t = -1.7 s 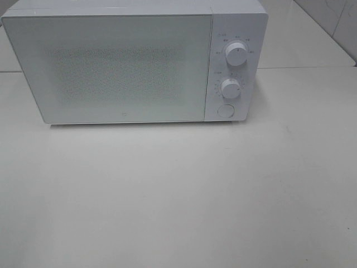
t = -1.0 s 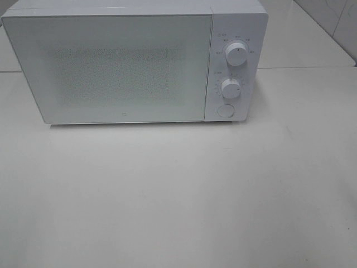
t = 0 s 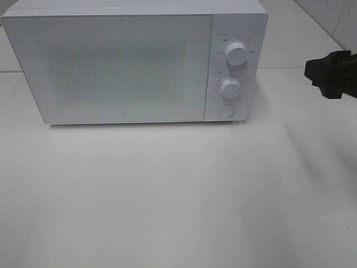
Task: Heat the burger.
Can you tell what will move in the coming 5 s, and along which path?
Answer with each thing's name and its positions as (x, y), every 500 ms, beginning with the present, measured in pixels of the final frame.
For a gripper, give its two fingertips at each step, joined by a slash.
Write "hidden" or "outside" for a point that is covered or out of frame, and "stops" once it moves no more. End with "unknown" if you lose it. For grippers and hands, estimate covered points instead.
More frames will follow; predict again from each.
right gripper: (334, 56)/(339, 54) (297, 82)/(302, 80) (262, 105)/(267, 103) (237, 118)/(241, 117) (248, 111)/(252, 112) (253, 116)/(255, 119) (240, 124)/(241, 128) (234, 116)/(235, 120) (229, 110)/(230, 114) (226, 109)/(227, 113) (224, 109)/(225, 112)

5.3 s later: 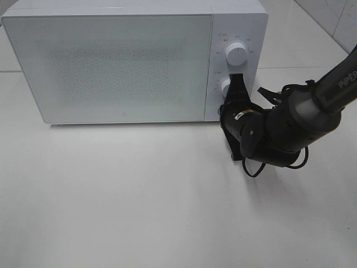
white microwave door: (114, 69) (114, 69) (111, 75) (88, 110) (46, 133) (33, 139) stops
right gripper: (223, 108)/(224, 112) (222, 107)/(223, 111) (224, 107)/(225, 111) (224, 106)/(225, 110) (223, 105)/(224, 108) (222, 108)/(223, 111) (213, 115)/(216, 119) (217, 125)/(221, 128) (235, 133)/(240, 137) (244, 127)/(249, 135) (240, 109)/(250, 119)

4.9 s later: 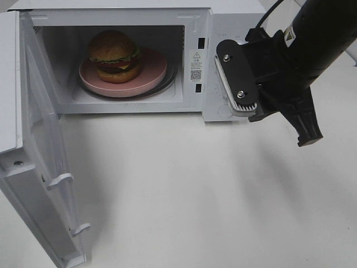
pink plate: (123, 72) (123, 72) (123, 72) (123, 72) (123, 72) (123, 72) (123, 72) (129, 75) (134, 77) (139, 87) (143, 98)
burger: (115, 56) (115, 56) (115, 56) (115, 56) (115, 56) (115, 56) (115, 56) (121, 58) (126, 61) (130, 70) (134, 79)
right gripper: (243, 110)/(252, 119) (220, 109)/(238, 118) (194, 120)/(209, 124) (169, 114)/(181, 115) (145, 92)/(157, 116) (141, 89)/(150, 114) (140, 89)/(150, 119) (139, 95)/(142, 103) (139, 97)/(142, 104) (151, 105)/(153, 112) (162, 114)/(165, 120)

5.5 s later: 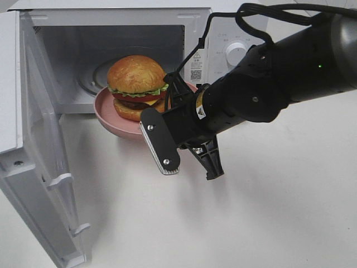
pink plate: (148, 108) (173, 116) (207, 122) (251, 117) hidden hidden hidden hidden hidden hidden (356, 196)
burger: (138, 88) (164, 91) (199, 94) (243, 87) hidden hidden hidden hidden hidden hidden hidden
right gripper: (173, 122)/(176, 128) (206, 129)/(208, 136) (248, 135)/(251, 142) (297, 130)/(300, 137) (327, 134)/(329, 141) (344, 150)/(344, 156) (356, 166)/(356, 171) (356, 185)/(356, 190) (350, 200)/(351, 206) (344, 209)/(344, 219) (340, 205)/(337, 221)

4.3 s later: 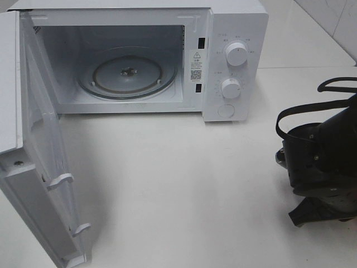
right gripper: (346, 209)/(348, 216) (341, 208)/(339, 224) (341, 194)/(336, 210) (354, 194)/(348, 213) outside outside outside outside outside outside outside

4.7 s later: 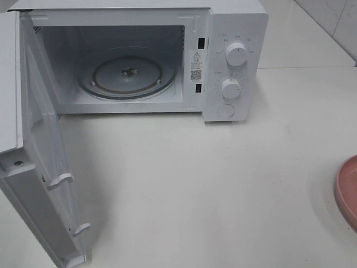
white microwave door: (32, 140) (32, 140) (32, 140) (32, 140) (32, 140) (32, 140) (54, 130) (97, 102) (113, 80) (114, 72) (114, 70)
left gripper: outside outside outside outside outside outside outside (56, 82)/(59, 87) (93, 63)/(96, 68) (133, 51)/(137, 55) (160, 51)/(164, 54)

